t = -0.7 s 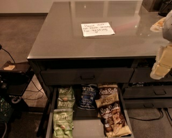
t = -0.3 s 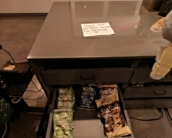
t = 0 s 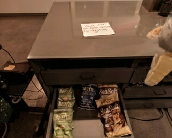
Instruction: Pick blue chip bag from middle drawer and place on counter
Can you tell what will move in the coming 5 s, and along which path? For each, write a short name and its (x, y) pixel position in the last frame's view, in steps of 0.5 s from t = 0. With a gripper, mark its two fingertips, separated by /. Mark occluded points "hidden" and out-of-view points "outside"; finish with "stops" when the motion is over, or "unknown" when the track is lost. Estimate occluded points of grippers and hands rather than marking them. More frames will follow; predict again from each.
robot gripper: (147, 36)/(148, 84) (131, 51)/(129, 96) (121, 59)/(116, 102) (115, 63)/(110, 105) (114, 65)/(110, 107) (107, 71)/(103, 109) (98, 76)/(95, 109) (98, 81)/(93, 111) (98, 84)/(93, 113) (99, 86)/(94, 114) (98, 89)/(92, 116)

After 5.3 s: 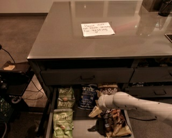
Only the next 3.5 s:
robot gripper: (96, 91)/(90, 116) (92, 88)/(87, 115) (89, 87)/(85, 113) (89, 86)/(86, 111) (90, 86)/(87, 109) (89, 88)/(88, 106) (89, 91)/(88, 105) (88, 92)/(87, 103)

